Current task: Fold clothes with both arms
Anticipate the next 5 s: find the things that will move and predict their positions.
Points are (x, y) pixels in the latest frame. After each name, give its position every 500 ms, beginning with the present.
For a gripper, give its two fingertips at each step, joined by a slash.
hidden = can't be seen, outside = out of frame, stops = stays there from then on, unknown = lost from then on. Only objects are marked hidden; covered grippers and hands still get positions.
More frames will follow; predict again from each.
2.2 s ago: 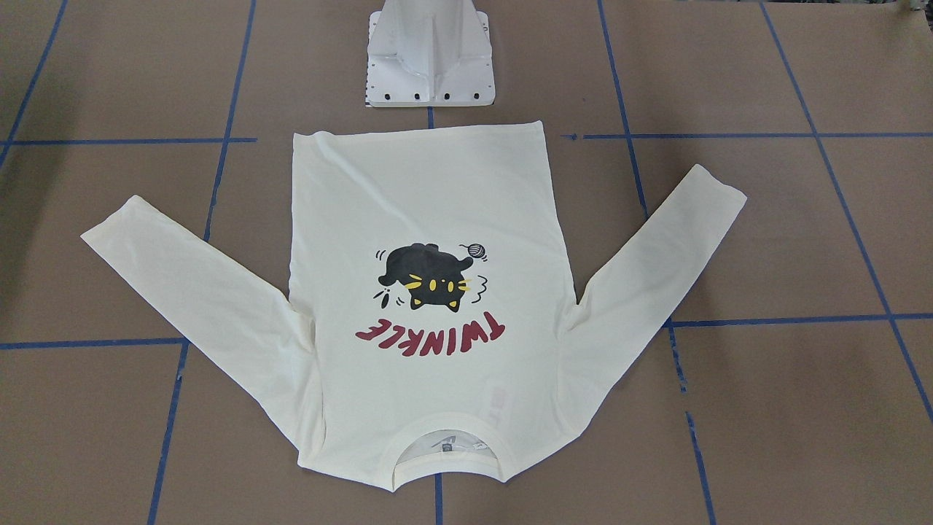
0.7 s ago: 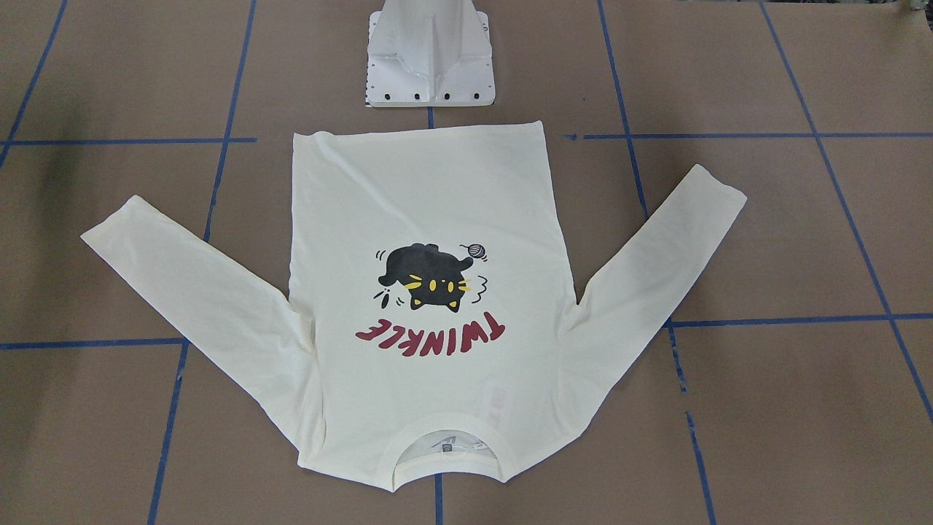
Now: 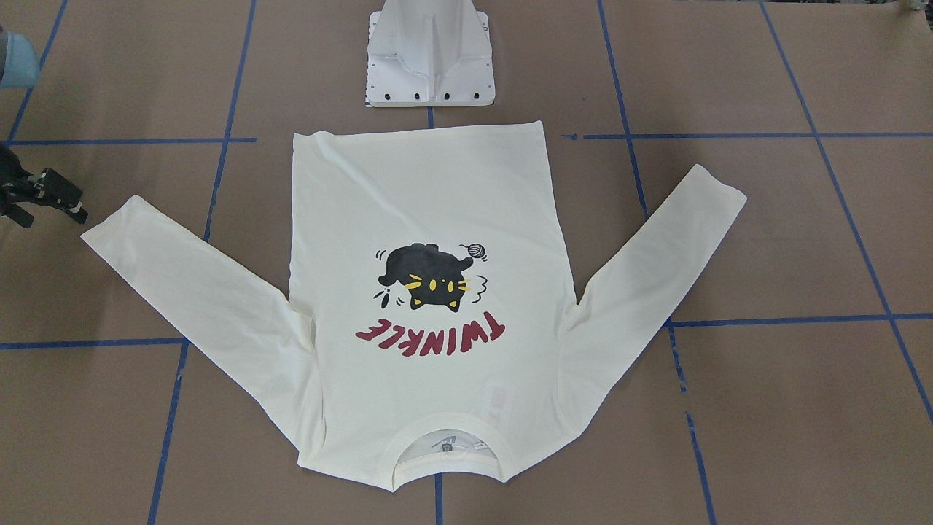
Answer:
white long-sleeve cat shirt: (427, 302) (427, 302) (427, 302) (427, 302) (427, 302) (427, 302) (427, 302) (433, 305) (445, 306) (458, 306) (459, 306)
robot's right gripper: (82, 221)/(31, 225) (134, 212)/(84, 218) (135, 213)/(85, 218) (135, 215)/(86, 219) (127, 219)/(101, 221) (123, 218)/(113, 219) (126, 217)/(126, 217) (200, 252)/(200, 252) (358, 318)/(357, 318) (545, 323)/(544, 324) (579, 303)/(577, 304)

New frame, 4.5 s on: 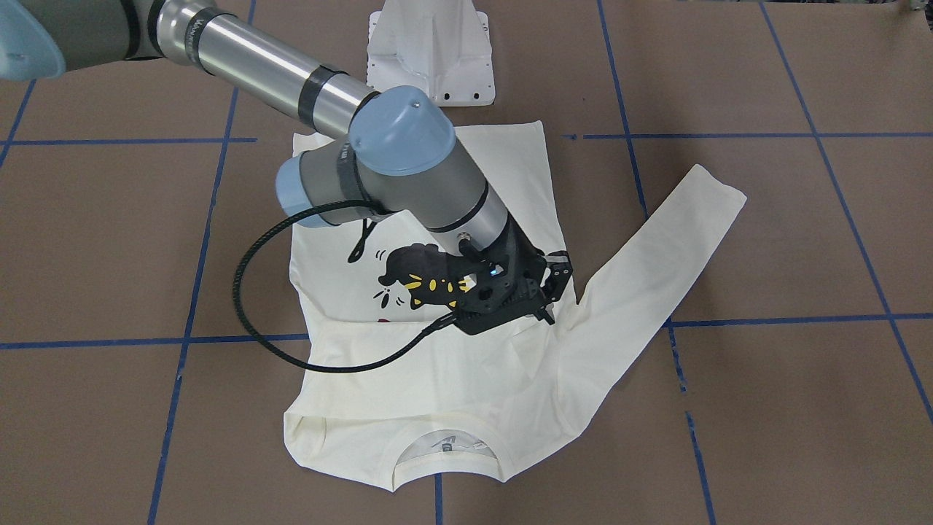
robot's left gripper: outside outside outside outside/(929, 224) (852, 187)/(815, 194) (754, 169)/(722, 184) (745, 169)/(712, 186) (741, 176)/(707, 194) (741, 178)/(709, 195) (738, 181)/(709, 196) (733, 185)/(712, 196)
robot's right gripper: (544, 324)/(543, 324) (578, 303)/(576, 304) (619, 282)/(578, 299) (586, 283)/(528, 298) (430, 297)/(367, 306) (284, 285)/(217, 296) (261, 281)/(195, 292) stops

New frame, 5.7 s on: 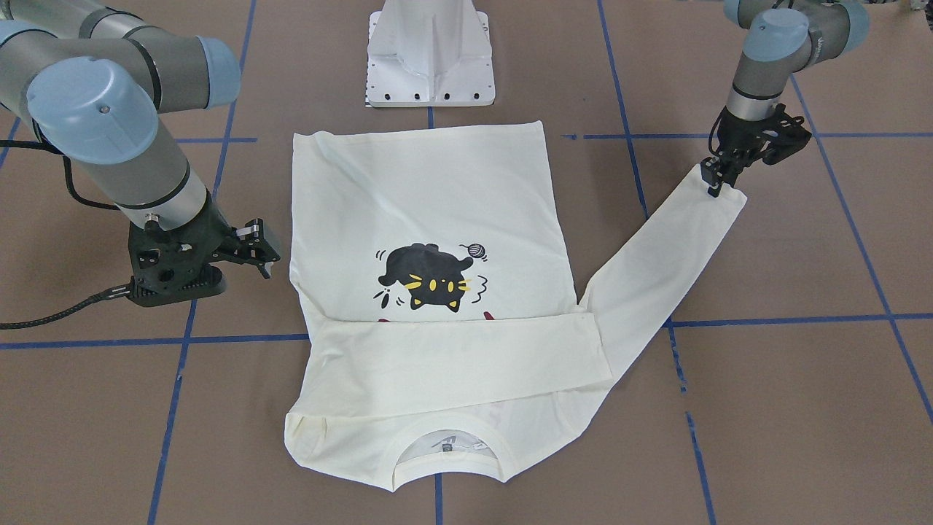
white long-sleeve cat shirt: (461, 306) (460, 306) (459, 306) (454, 308) (449, 309) (443, 309) (436, 309) stops
robot's left gripper: (728, 187)/(712, 196) (719, 189)/(714, 192) (702, 186)/(701, 186) (683, 222)/(682, 223) (584, 250)/(582, 250) (402, 284)/(401, 285) (357, 315)/(356, 315) (318, 332)/(293, 336) (365, 319)/(308, 322) (488, 261)/(434, 260) (585, 196)/(531, 190)
robot's right gripper: (266, 274)/(199, 286) (266, 273)/(199, 285) (254, 269)/(187, 280) (191, 239)/(126, 245) (143, 216)/(79, 220) (132, 215)/(70, 218) (134, 215)/(71, 219) (138, 214)/(75, 219) (158, 215)/(97, 219) (251, 200)/(199, 201) (315, 164)/(269, 163)

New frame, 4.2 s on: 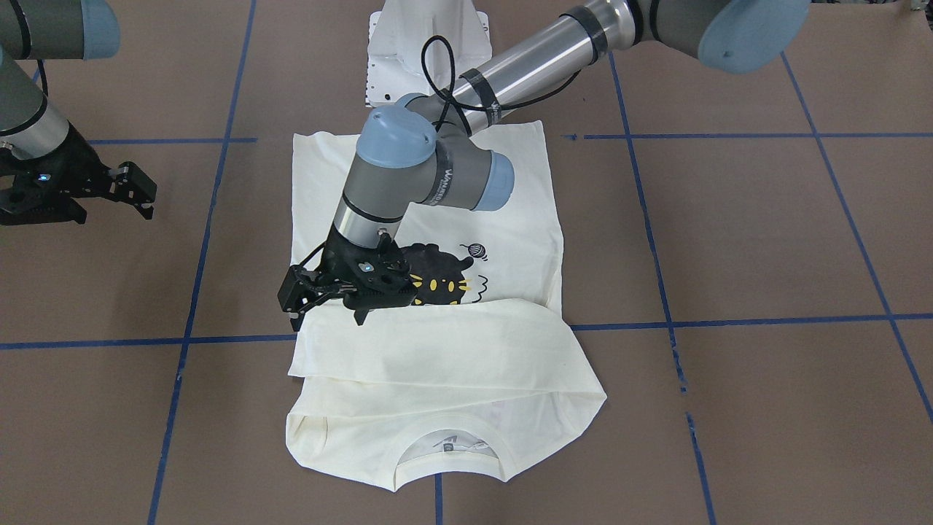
robot's left gripper: (412, 302)/(357, 304) (540, 225)/(486, 220) (601, 188)/(547, 182) (609, 186)/(554, 180) (609, 186)/(554, 180) (607, 186)/(553, 180) (608, 184)/(558, 182) (580, 144)/(537, 146) (564, 117)/(525, 125) (555, 118)/(519, 126) (555, 124)/(523, 131)
robot's right gripper: (197, 211)/(140, 214) (285, 184)/(237, 184) (324, 154)/(280, 153) (316, 148)/(272, 146) (316, 145)/(274, 143) (301, 147)/(296, 147) (301, 142)/(300, 142) (297, 134)/(296, 134) stops

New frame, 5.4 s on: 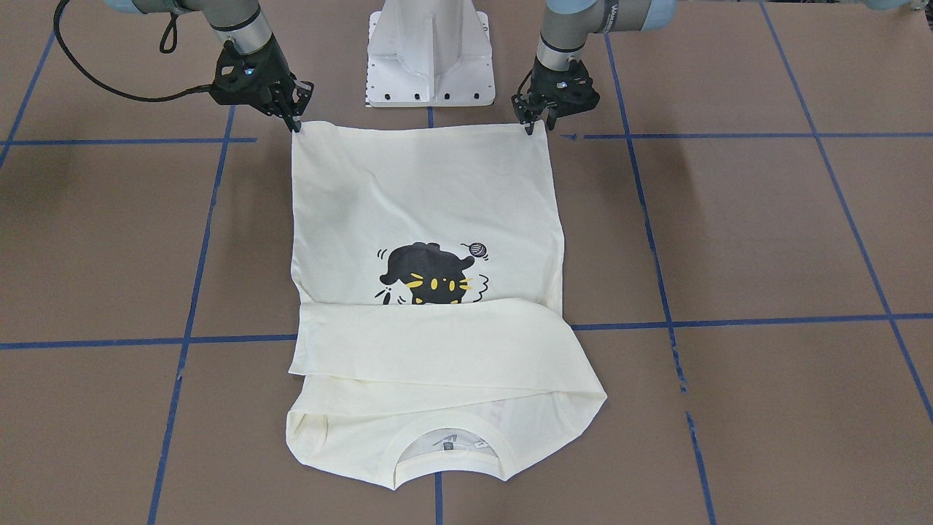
white long-sleeve cat shirt: (433, 306) (434, 304) (434, 302) (432, 292) (430, 274) (427, 254) (424, 235) (428, 265) (430, 286) (430, 295) (430, 300)
robot's left gripper: (553, 127)/(525, 133) (543, 129)/(533, 132) (538, 128)/(536, 128) (536, 109)/(535, 109) (531, 60)/(530, 60) (531, 51)/(530, 51) (553, 83)/(551, 83) (580, 137)/(578, 137) (597, 180)/(596, 180) (599, 233)/(597, 233) (603, 286)/(602, 287)
robot's right gripper: (298, 131)/(297, 131) (297, 132)/(296, 132) (295, 132)/(294, 132) (289, 119)/(288, 119) (284, 63)/(283, 64) (286, 54)/(285, 55) (279, 106)/(278, 107) (268, 173)/(266, 174) (261, 234)/(259, 234) (257, 285)/(256, 285) (269, 327)/(268, 327)

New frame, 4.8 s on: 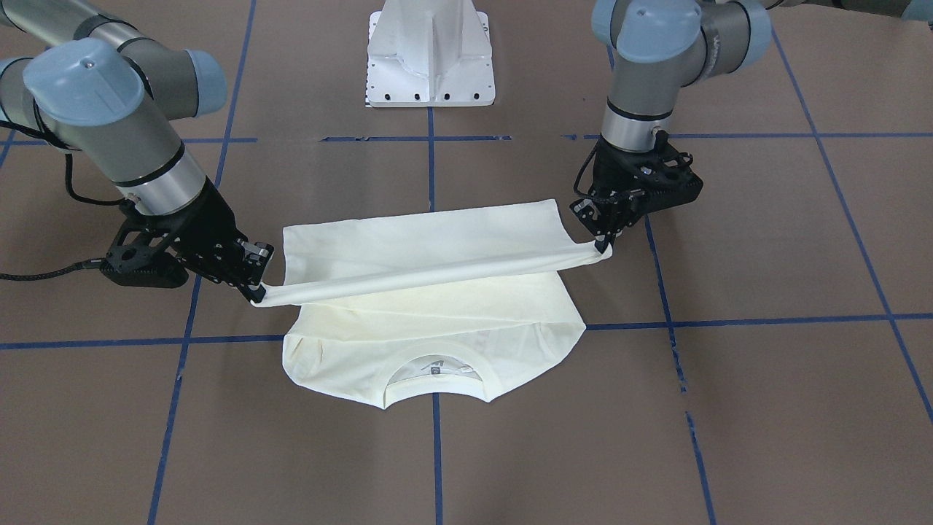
white long-sleeve cat shirt: (430, 299) (430, 302) (430, 302) (430, 302) (430, 302) (430, 302) (430, 302) (425, 297) (401, 273) (377, 249) (357, 230)
robot's left gripper: (606, 265)/(604, 265) (592, 304)/(590, 304) (592, 322)/(591, 322) (593, 323)/(590, 324) (603, 319)/(574, 327) (610, 302)/(560, 314) (614, 289)/(565, 300) (613, 288)/(564, 298) (612, 287)/(563, 297) (610, 284)/(560, 294) (602, 277)/(552, 285)
robot's right gripper: (262, 311)/(261, 311) (278, 334)/(276, 334) (289, 357)/(288, 357) (291, 363)/(290, 363) (305, 355)/(276, 352) (298, 281)/(249, 281) (321, 240)/(274, 243) (316, 244)/(282, 246) (290, 242)/(288, 242) (286, 187)/(285, 187) (273, 97)/(272, 97)

